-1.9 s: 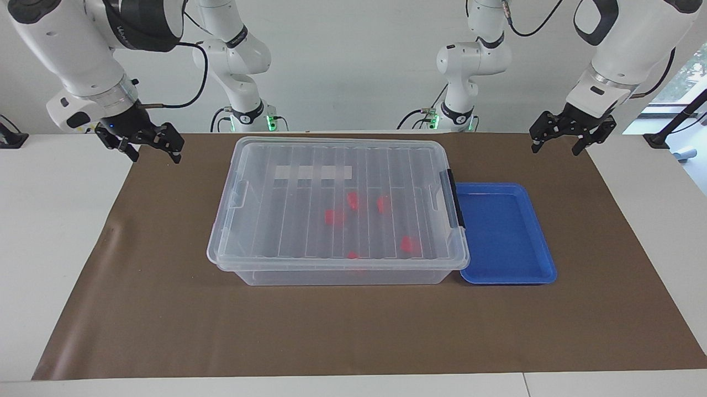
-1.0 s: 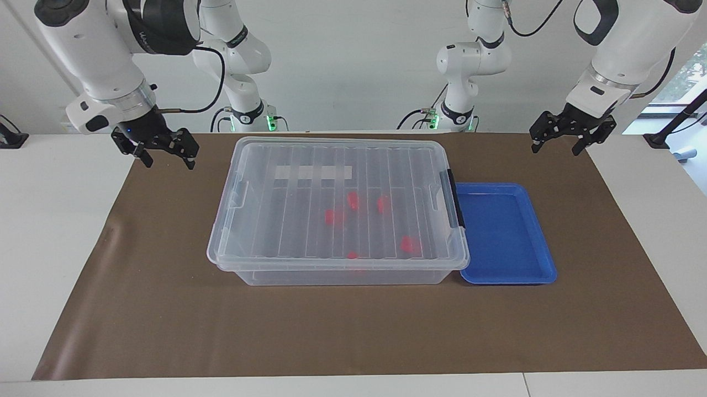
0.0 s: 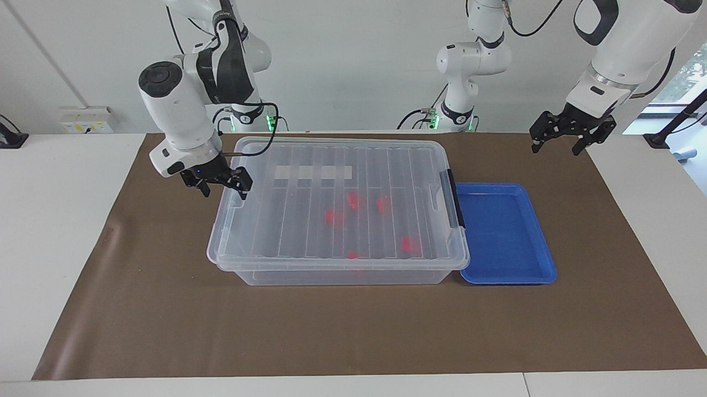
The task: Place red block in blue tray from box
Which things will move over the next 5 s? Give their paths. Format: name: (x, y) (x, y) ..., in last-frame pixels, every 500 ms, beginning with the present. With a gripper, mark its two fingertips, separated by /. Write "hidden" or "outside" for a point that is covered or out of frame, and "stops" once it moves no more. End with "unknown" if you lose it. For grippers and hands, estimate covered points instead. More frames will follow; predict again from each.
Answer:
clear plastic box lid: (339, 201) (339, 201) (339, 201) (328, 201) (307, 201) (286, 201) (274, 201) (261, 200) (247, 200) (241, 199) (240, 198)
robot's left gripper: (539, 149)/(577, 150) (539, 149)/(577, 150) (539, 149)/(577, 150) (539, 149)/(577, 150) (539, 149)/(577, 150) (539, 149)/(577, 150) (513, 151)/(550, 150) (456, 167)/(487, 157) (429, 184)/(450, 166) (406, 218)/(422, 198) (401, 239)/(416, 218)
robot's right gripper: (209, 195)/(243, 197) (203, 192)/(236, 196) (203, 192)/(235, 196) (187, 195)/(220, 197) (168, 195)/(201, 197) (147, 194)/(181, 195) (136, 193)/(170, 193) (123, 192)/(158, 191) (109, 189)/(144, 187) (102, 187)/(137, 185) (111, 188)/(147, 185)

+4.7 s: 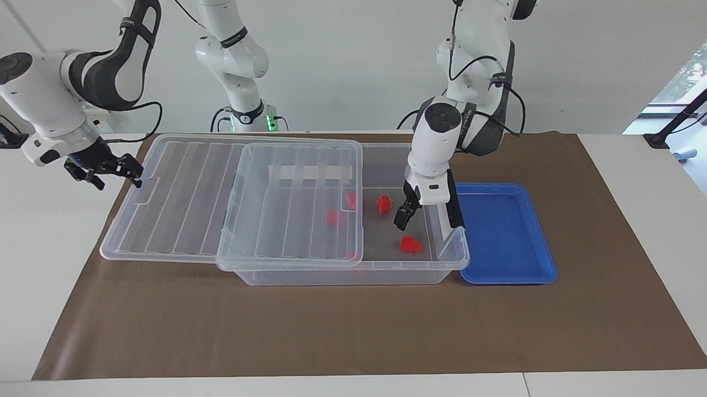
red block: (410, 245) (410, 245) (411, 246) (413, 245) (414, 240) (417, 206) (439, 191) (486, 199) (500, 213) (500, 229) (497, 234)
robot's left gripper: (403, 228)/(419, 207) (401, 245)/(415, 224) (402, 249)/(415, 228) (403, 251)/(415, 233) (407, 245)/(412, 237) (408, 209)/(415, 202) (426, 191)/(435, 186) (481, 196)/(492, 194) (494, 210)/(505, 210) (495, 226)/(505, 226) (489, 233)/(504, 232)
robot's right gripper: (102, 187)/(138, 185) (120, 181)/(157, 179) (119, 151)/(160, 148) (123, 147)/(163, 145) (132, 148)/(173, 146) stops

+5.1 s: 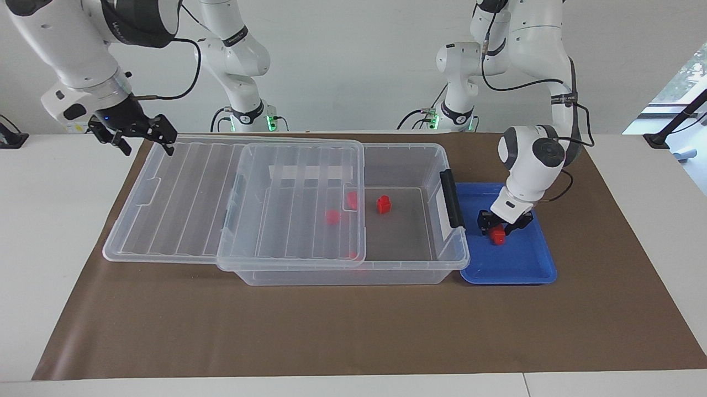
clear plastic box lid: (241, 200) (241, 200) (241, 200) (241, 200) (252, 200) (266, 201) (291, 201) (302, 201) (318, 201) (328, 201) (330, 201)
robot's left gripper: (487, 232)/(507, 232) (495, 212)/(527, 212) (516, 176)/(553, 176) (533, 162)/(570, 160) (542, 160)/(580, 159) (542, 159)/(579, 159) (534, 157)/(571, 158) stops
robot's right gripper: (129, 152)/(169, 152) (91, 167)/(117, 164) (96, 181)/(97, 181) (123, 192)/(124, 192) (132, 192)/(133, 192) (152, 195)/(152, 195) (176, 196)/(177, 196) (187, 196)/(187, 196) (204, 195)/(204, 195) (213, 194)/(213, 194) (214, 194)/(214, 194)

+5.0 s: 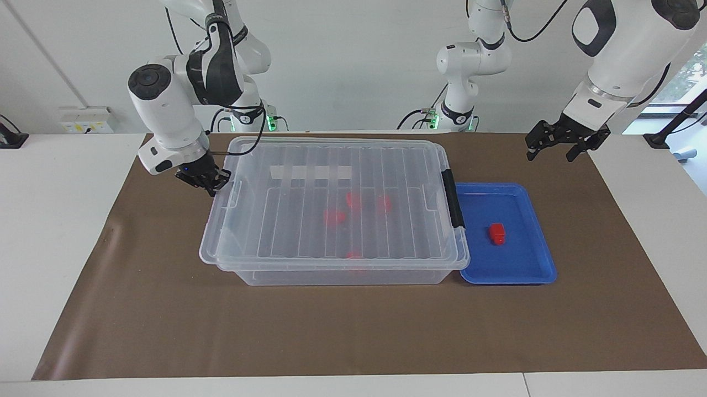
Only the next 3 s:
robot's right gripper: (214, 194)/(214, 194) (215, 194)/(215, 194) (220, 194)/(221, 194) (221, 194)/(221, 194) (209, 179)/(210, 179) (175, 143)/(195, 145) (135, 141)/(174, 145)

